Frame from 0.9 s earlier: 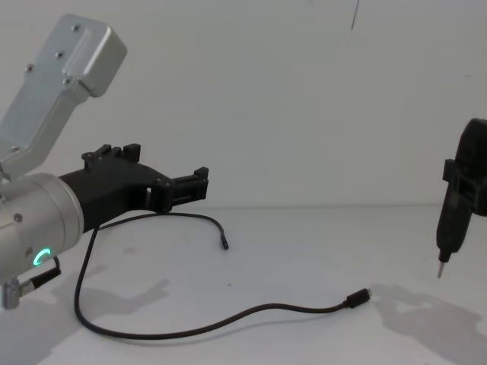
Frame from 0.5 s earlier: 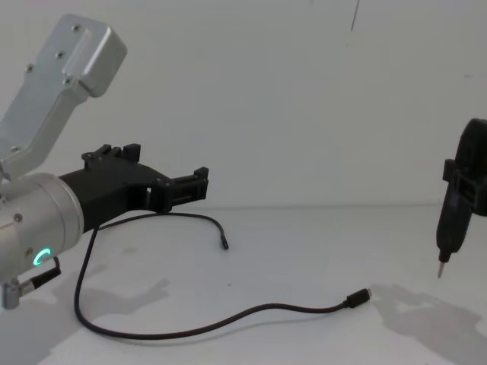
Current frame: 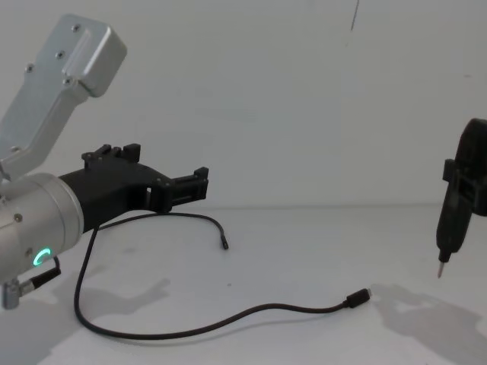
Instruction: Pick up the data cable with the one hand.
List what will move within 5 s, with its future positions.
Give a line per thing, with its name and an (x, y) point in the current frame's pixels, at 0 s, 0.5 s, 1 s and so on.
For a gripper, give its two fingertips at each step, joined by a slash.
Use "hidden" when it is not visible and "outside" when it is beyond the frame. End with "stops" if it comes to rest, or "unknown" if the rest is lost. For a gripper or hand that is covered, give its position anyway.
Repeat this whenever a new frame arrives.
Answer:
left gripper: (134, 151)/(202, 176) (134, 151)/(202, 176) (159, 168)/(219, 200) (183, 185)/(236, 225) (202, 204)/(246, 251) (218, 226)/(250, 277) (227, 246)/(259, 297) (233, 261)/(266, 311) (232, 270)/(268, 317) (234, 278)/(267, 318) (238, 284)/(260, 312)

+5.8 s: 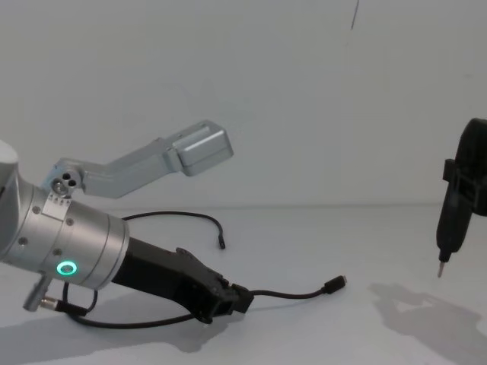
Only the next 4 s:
black data cable: (183, 278) (188, 267) (195, 233) (198, 219) (198, 216) stops
black voltage tester pen: (462, 190) (463, 157) (466, 94) (459, 58) (442, 49) (425, 40) (419, 40) (417, 44) (416, 46)
left gripper: (246, 294)/(249, 302) (250, 270)/(252, 277) (248, 216)/(251, 223) (247, 195)/(250, 202) (246, 190)/(249, 197) (246, 186)/(249, 193) stops
right gripper: (447, 170)/(460, 180) (448, 137)/(462, 146) (455, 70)/(469, 77) (447, 34)/(460, 40) (431, 26)/(444, 31) (415, 18)/(427, 22) (410, 19)/(421, 22) (407, 23)/(418, 28) (406, 26)/(417, 30)

